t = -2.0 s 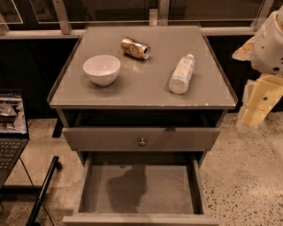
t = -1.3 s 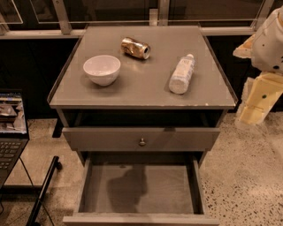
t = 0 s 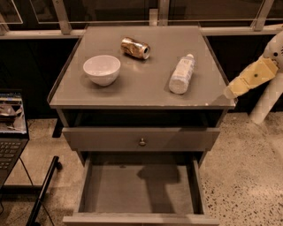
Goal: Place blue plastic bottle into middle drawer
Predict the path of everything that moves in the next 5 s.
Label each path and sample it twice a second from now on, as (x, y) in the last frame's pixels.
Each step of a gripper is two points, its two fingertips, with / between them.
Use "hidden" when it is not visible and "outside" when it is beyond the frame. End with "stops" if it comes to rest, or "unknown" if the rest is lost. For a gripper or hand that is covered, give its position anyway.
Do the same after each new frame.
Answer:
robot gripper with yellow fingers: (226, 94)/(263, 73) (210, 86)/(250, 73) (188, 75)/(232, 71) (190, 74)/(234, 72) (183, 69)/(228, 71) (173, 64)/(217, 69) (162, 65)/(207, 69) (159, 69)/(202, 74) (159, 73)/(201, 75) (168, 73)/(196, 73) (171, 73)/(194, 72)

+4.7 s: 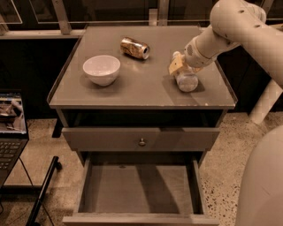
clear plastic bottle with blue and white label: (184, 72) (184, 72) (187, 75) (198, 77) (207, 79) (205, 84) (207, 85) (211, 91) (215, 113) (210, 130) (204, 147)
robot gripper with yellow fingers: (171, 73)/(194, 72) (171, 74)/(194, 72) (175, 75)/(196, 72) (186, 78)/(204, 72) (197, 81)/(211, 73) (196, 85)/(209, 77) (197, 87)/(210, 79) (200, 95)/(211, 87) (203, 116)/(213, 109) (199, 133)/(208, 126) (194, 150)/(203, 143)

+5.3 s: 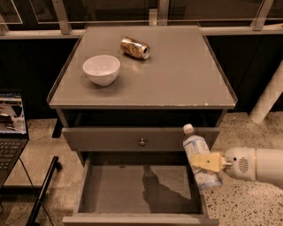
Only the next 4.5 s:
clear plastic bottle with blue and white label: (201, 158) (198, 167) (194, 175) (188, 182) (184, 188) (178, 186) (169, 181) (169, 181) (167, 180) (137, 189)
robot gripper with yellow fingers: (191, 161)/(200, 155) (188, 167)/(197, 162) (184, 173)/(193, 169) (179, 180)/(187, 176) (176, 184)/(183, 180) (170, 182)/(178, 179) (161, 177)/(169, 174) (161, 177)/(168, 174) (159, 177)/(167, 173) (157, 174)/(170, 172)

